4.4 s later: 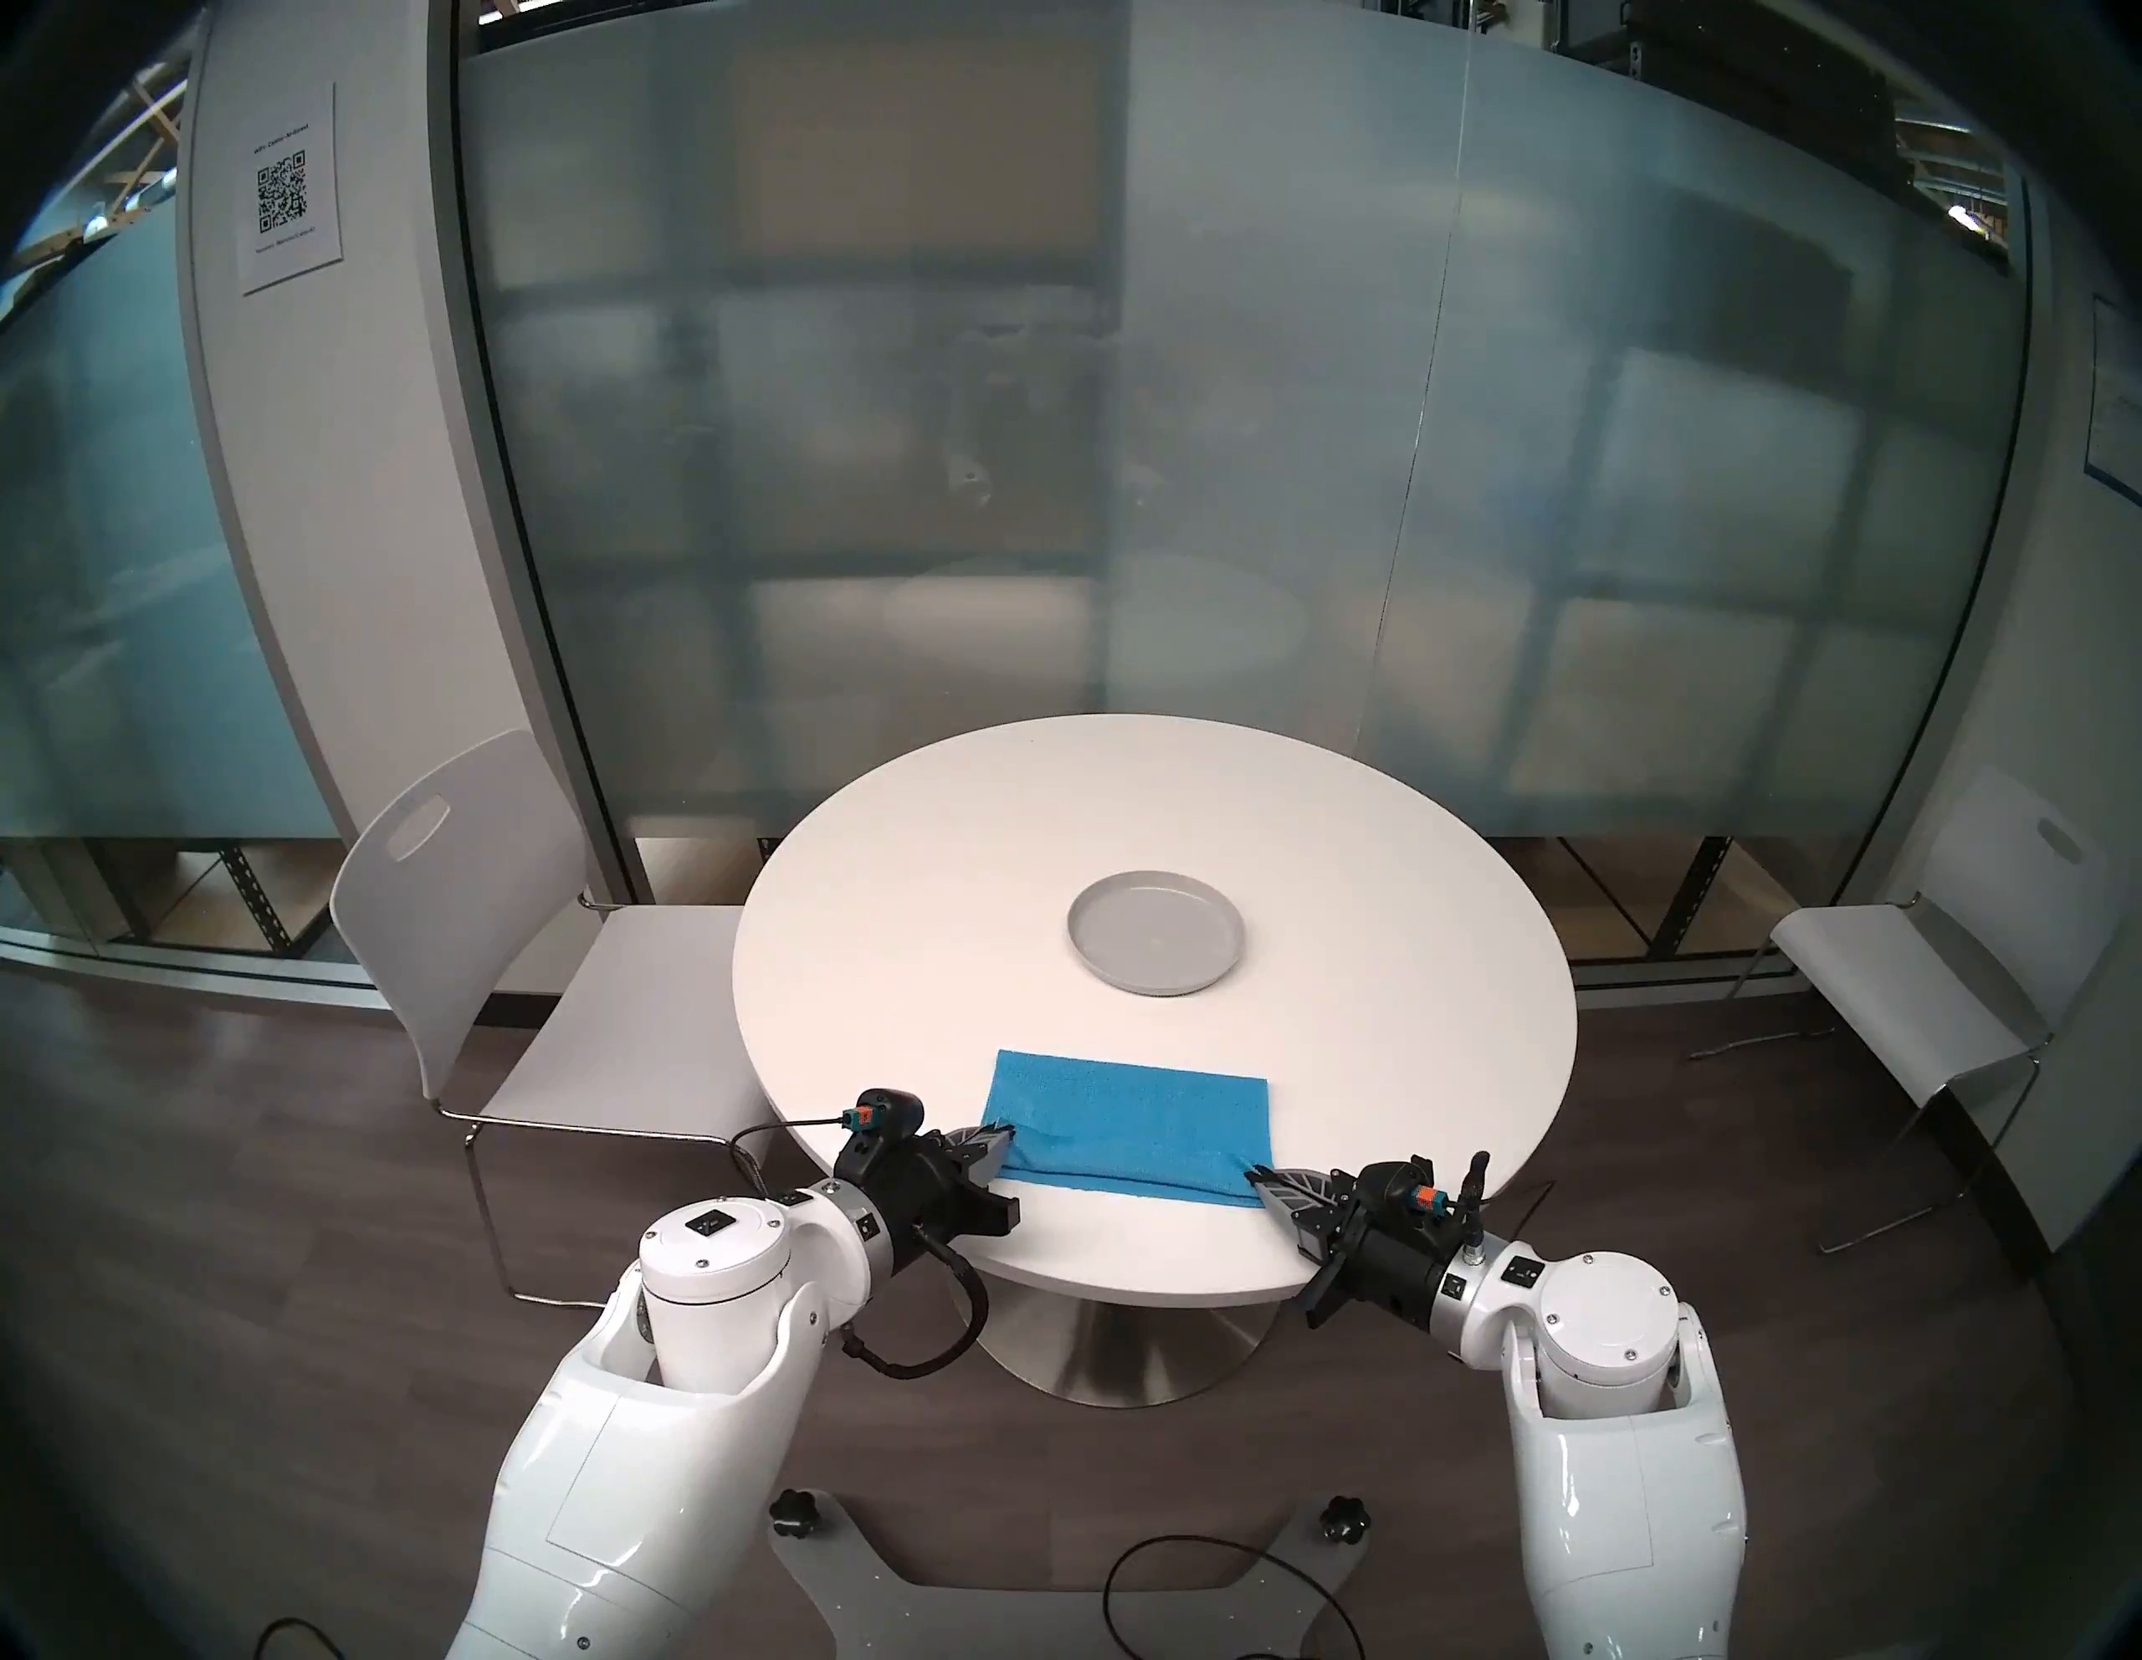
robot's left gripper: (1007, 1125)/(1011, 1126) (998, 1121)/(1018, 1126) (966, 1109)/(1037, 1125) (931, 1098)/(1005, 1113) (929, 1066)/(1002, 1081) (1027, 1078)/(1047, 1084) (1061, 1071)/(1064, 1072) stops
robot's right gripper: (1255, 1174)/(1253, 1177) (1263, 1163)/(1248, 1178) (1267, 1160)/(1246, 1182) (1274, 1158)/(1252, 1181) (1285, 1151)/(1258, 1179) (1277, 1149)/(1250, 1177) (1275, 1146)/(1247, 1174) (1284, 1147)/(1256, 1174) (1313, 1161)/(1283, 1192) (1271, 1125)/(1255, 1143) (1210, 1127)/(1207, 1129)

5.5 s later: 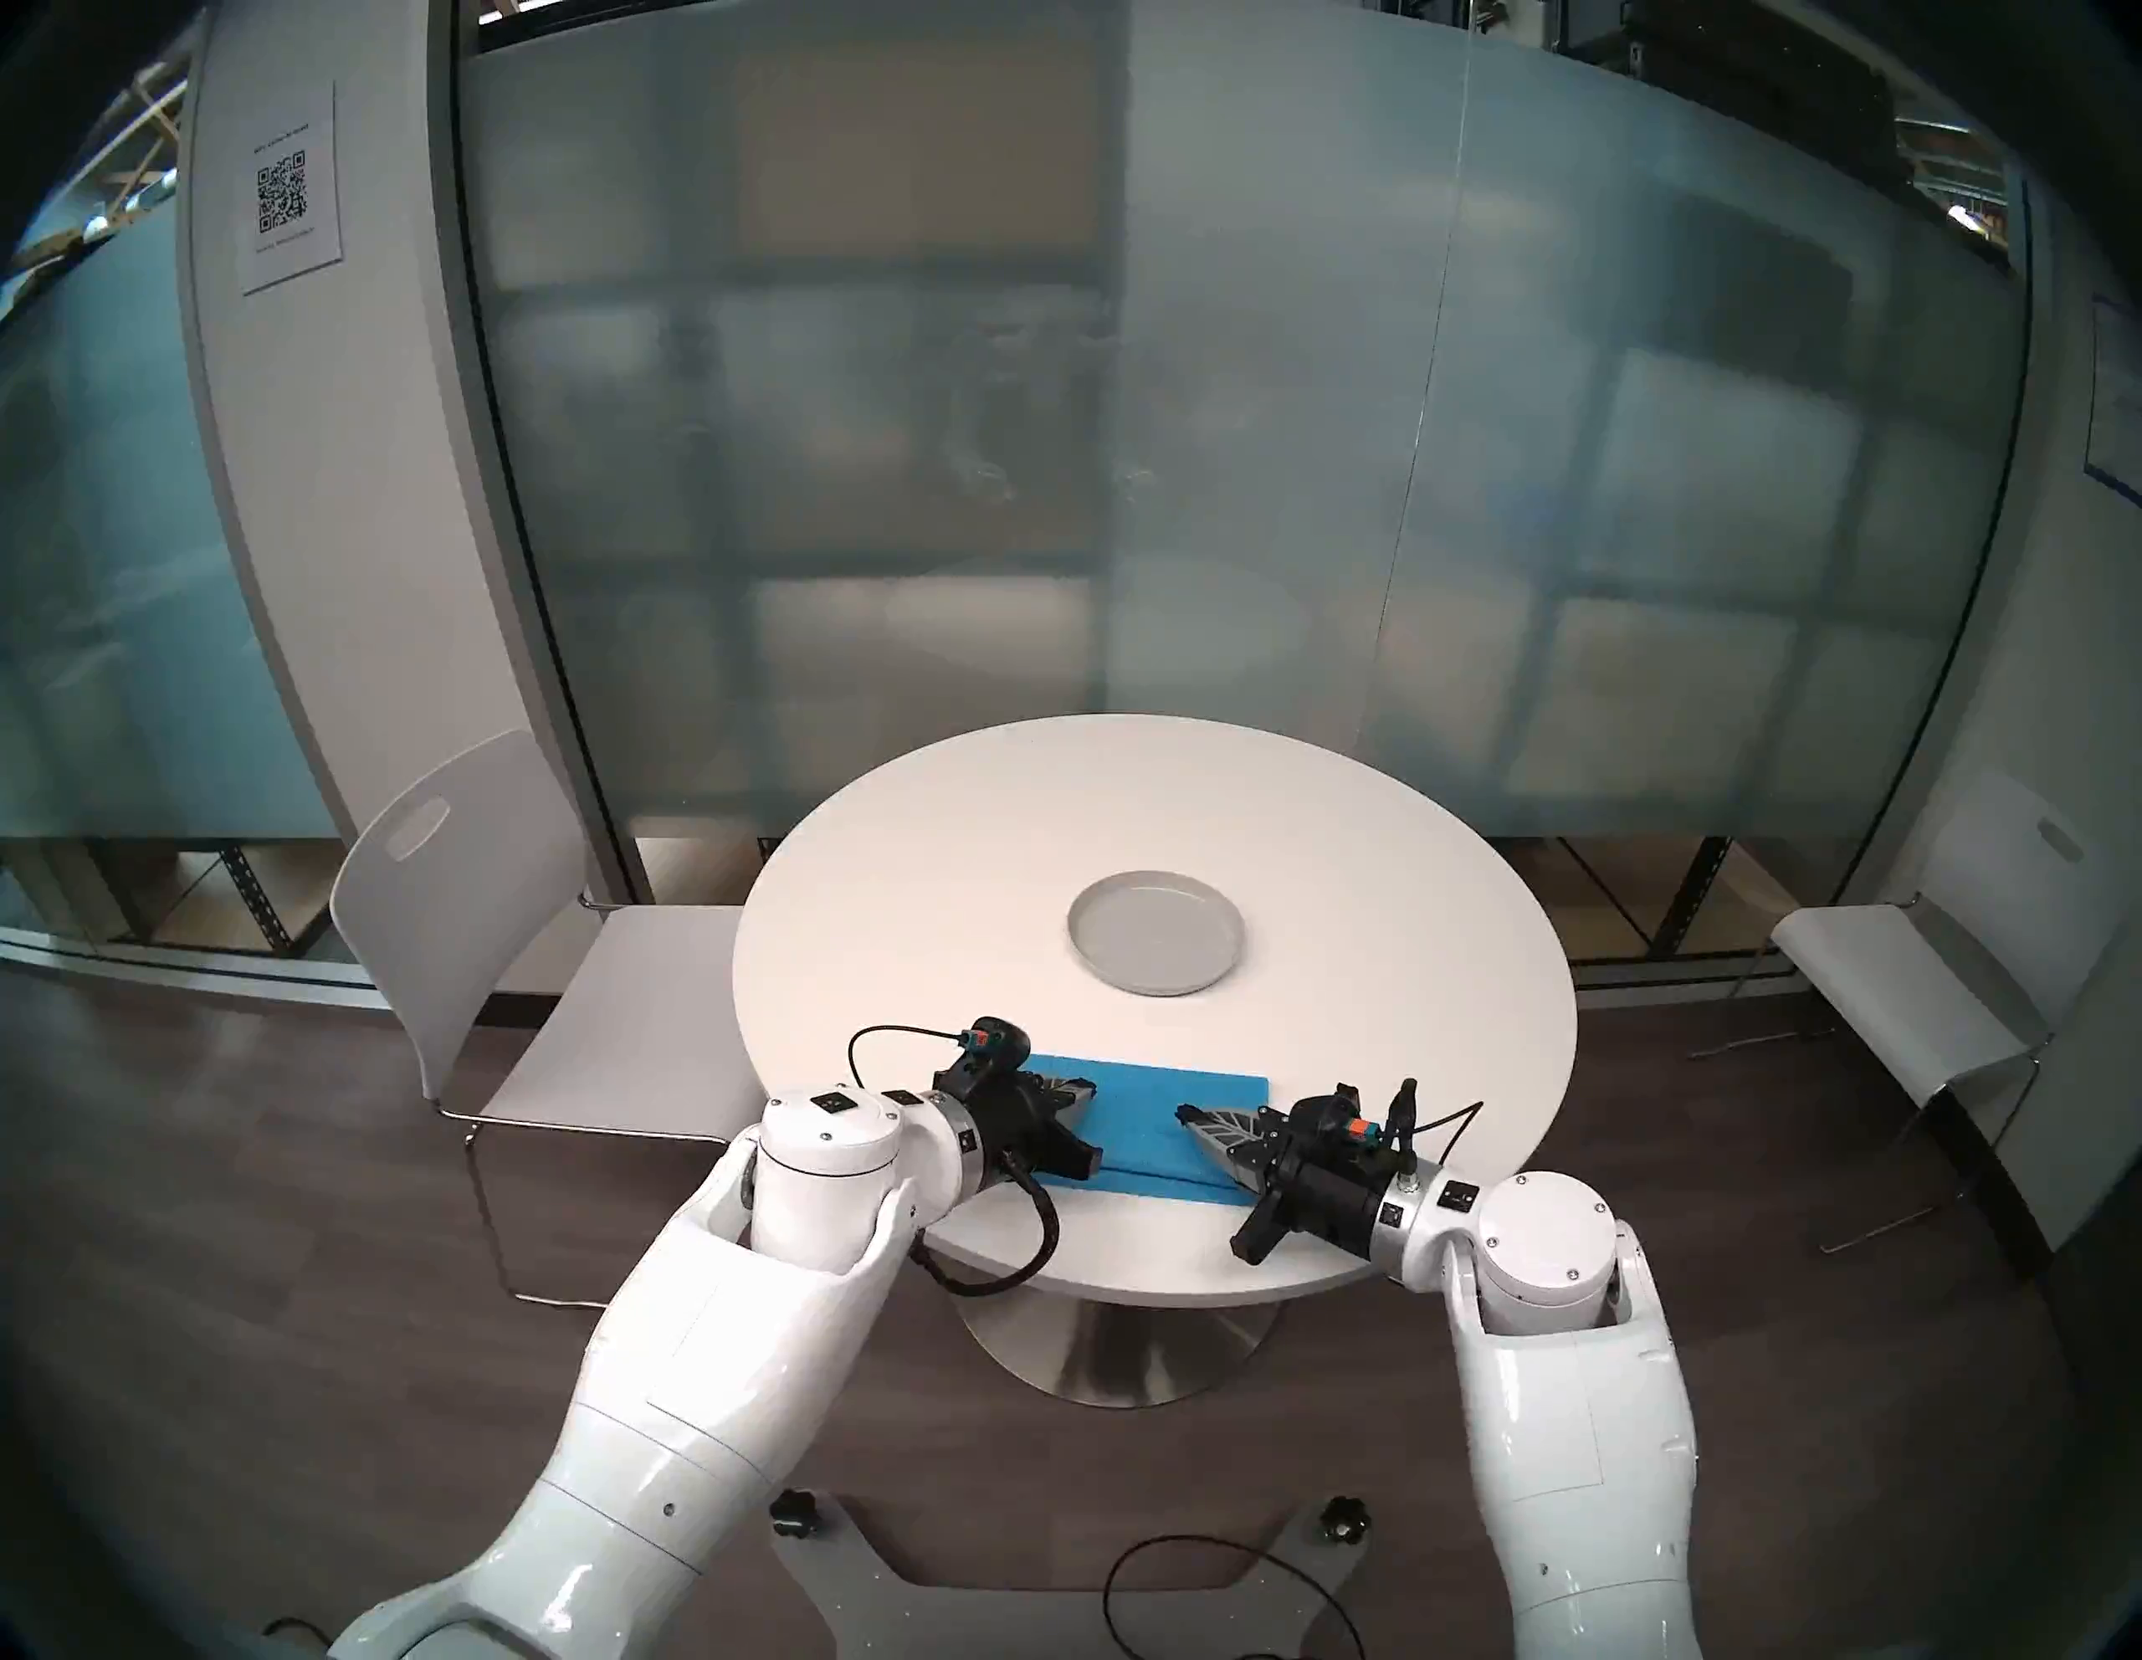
robot's right gripper: (1186, 1116)/(1184, 1118) (1188, 1116)/(1186, 1119) (1181, 1116)/(1179, 1118) (1166, 1114)/(1164, 1117) (1153, 1111)/(1151, 1114) (1147, 1117)/(1145, 1120) (1148, 1128)/(1146, 1131) (1143, 1130)/(1142, 1133) stops

